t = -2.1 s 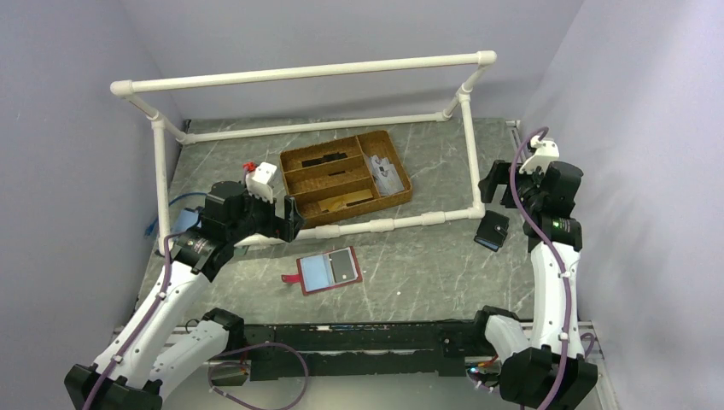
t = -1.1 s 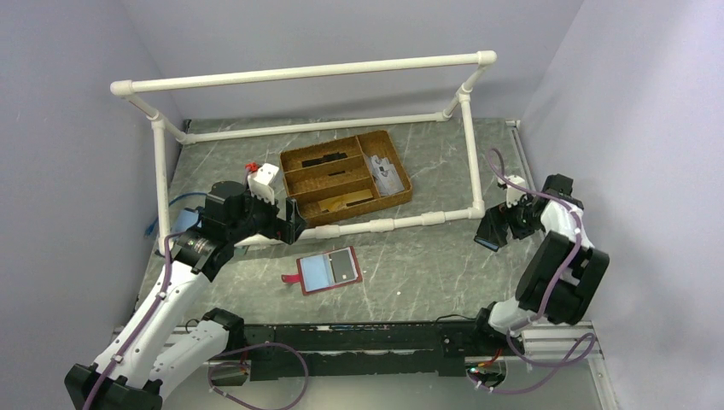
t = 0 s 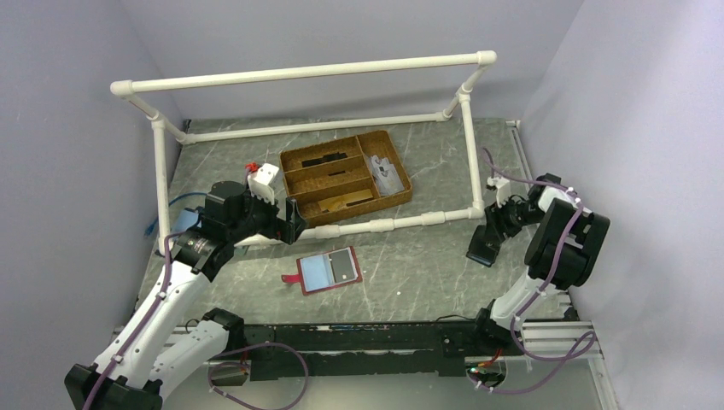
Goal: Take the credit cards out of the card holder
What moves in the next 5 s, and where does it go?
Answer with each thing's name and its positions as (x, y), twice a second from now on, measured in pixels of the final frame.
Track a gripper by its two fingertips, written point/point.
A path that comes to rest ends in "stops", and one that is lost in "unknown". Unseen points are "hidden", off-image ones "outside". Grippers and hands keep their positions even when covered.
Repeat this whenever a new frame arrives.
black card holder: (484, 246) (447, 266) (424, 278) (416, 281) (414, 282) (414, 282) (414, 282) (414, 282) (414, 282) (410, 280) (402, 278)
robot's left gripper: (279, 210)/(307, 222) (279, 210)/(307, 222) (283, 211)/(309, 224) (315, 245)/(334, 245) (359, 277)/(378, 274) (375, 277)/(393, 272) (382, 275)/(398, 271) (387, 276)/(398, 274) (388, 276)/(388, 276) (377, 279)/(377, 279) (373, 277)/(384, 276)
robot's right gripper: (483, 239)/(492, 232) (445, 257)/(448, 249) (388, 269)/(388, 259) (399, 268)/(397, 248) (417, 280)/(414, 259) (420, 287)/(414, 267) (419, 286)/(414, 269) (416, 283)/(412, 271) (413, 279)/(412, 274) (410, 276)/(409, 272) (400, 272)/(400, 269)

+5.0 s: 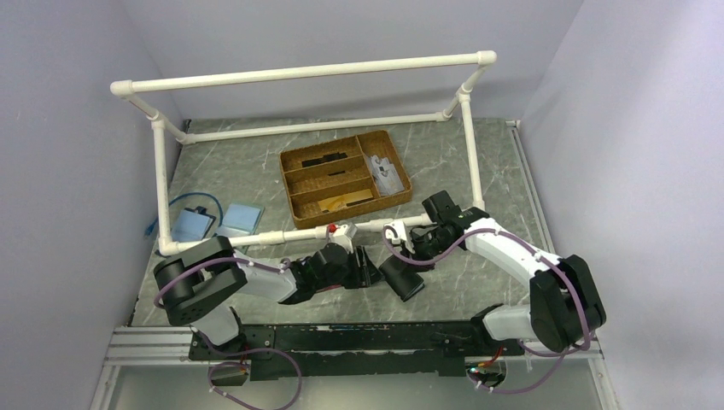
black card holder: (402, 277) (400, 278) (397, 275) (394, 271) (393, 268) (393, 268) (393, 265) (391, 265) (386, 270) (381, 275) (379, 275)
robot's left gripper: (372, 277)/(384, 276) (378, 272)/(391, 270) (379, 270)/(392, 266) (381, 260)/(381, 260) (382, 259)/(382, 259) (380, 258)/(380, 258) (380, 256)/(380, 256) (379, 256)/(379, 256) (371, 264)/(371, 264) (352, 268)/(362, 269) (340, 255)/(361, 258)
robot's right gripper: (400, 273)/(399, 269) (397, 273)/(396, 270) (394, 269)/(394, 266) (393, 265)/(393, 262) (395, 262)/(395, 259) (394, 262)/(395, 259) (396, 258)/(396, 255) (397, 257)/(397, 254) (421, 250)/(421, 250) (408, 256)/(409, 246) (397, 255)/(399, 241)

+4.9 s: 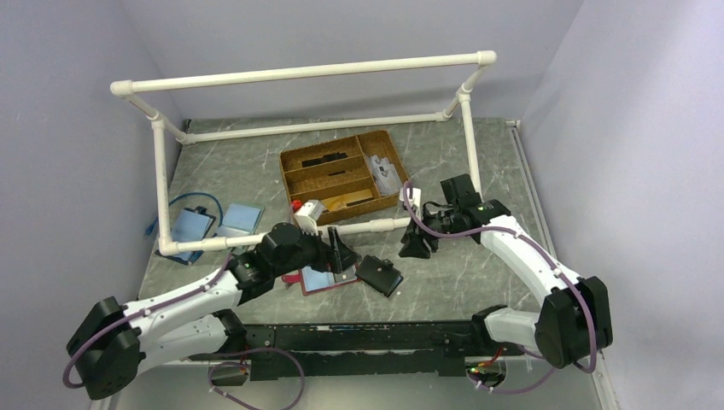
robot's left gripper: (340, 252)/(360, 256) (338, 268)/(360, 269) (338, 273)/(358, 271) (354, 269)/(372, 266) (359, 269)/(377, 262) (351, 281)/(371, 272) (346, 282)/(366, 278) (344, 278)/(364, 279) (349, 265)/(365, 267) (372, 257)/(389, 255) (374, 266)/(394, 264)
robot's right gripper: (399, 255)/(401, 243) (385, 269)/(391, 250) (388, 256)/(388, 255) (385, 251)/(385, 251) (380, 258)/(380, 258) (381, 256)/(381, 255) (394, 248)/(394, 248) (411, 258)/(413, 252) (411, 255)/(416, 244) (412, 247)/(418, 236) (412, 247)/(418, 236)

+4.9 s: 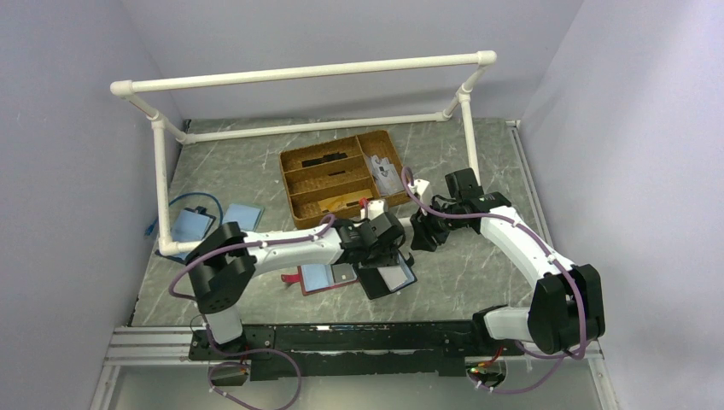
robot's left gripper: (377, 262)/(395, 260) (375, 265)/(398, 265) (379, 264)/(400, 263) (373, 268)/(391, 268) (359, 276)/(373, 276) (357, 279)/(366, 278) (357, 279)/(365, 278) (357, 279)/(371, 276) (359, 277)/(371, 273) (359, 276)/(364, 275) (360, 277)/(365, 275)
robot's right gripper: (412, 247)/(418, 236) (412, 247)/(418, 236) (414, 245)/(420, 235) (413, 246)/(419, 236) (406, 250)/(409, 240) (396, 261)/(397, 258) (399, 270)/(400, 268) (380, 278)/(380, 277) (377, 287)/(377, 285) (393, 264)/(393, 264) (398, 262)/(398, 262)

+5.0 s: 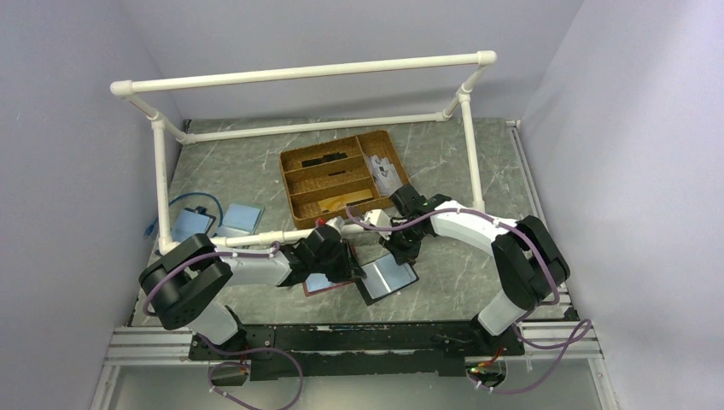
robot's left gripper: (360, 277)/(365, 275) (361, 277)/(372, 273) (344, 280)/(359, 277) (355, 276)/(364, 277) (377, 281)/(385, 287) (384, 284)/(392, 290) (374, 280)/(384, 285) (369, 278)/(382, 282) (369, 278)/(383, 281) (370, 278)/(379, 279) (369, 278)/(377, 279)
robot's right gripper: (398, 264)/(398, 263) (386, 272)/(386, 272) (378, 284)/(378, 284) (374, 283)/(374, 283) (368, 284)/(368, 284) (367, 281)/(368, 281) (385, 260)/(385, 259) (403, 262)/(403, 262) (398, 266)/(399, 266) stops

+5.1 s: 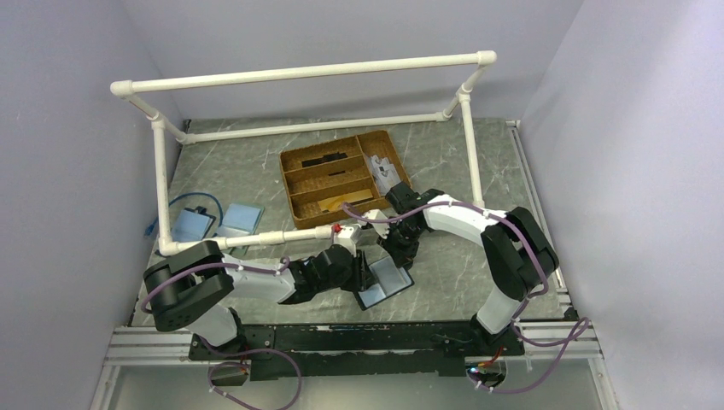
robot's left gripper: (368, 278)/(376, 279) (367, 277)/(382, 279) (367, 276)/(377, 277) (370, 277)/(370, 277) (369, 276)/(369, 276) (366, 278)/(367, 278) (356, 279)/(370, 279) (337, 272)/(352, 274) (339, 267)/(352, 273) (342, 264)/(353, 271) (356, 278)/(368, 280)
robot's right gripper: (397, 266)/(398, 265) (390, 271)/(390, 270) (389, 273)/(389, 273) (390, 273)/(390, 272) (385, 268)/(385, 267) (379, 275)/(379, 275) (372, 284)/(372, 284) (361, 282)/(361, 282) (351, 299)/(351, 299) (367, 278)/(367, 277) (391, 269)/(391, 269)

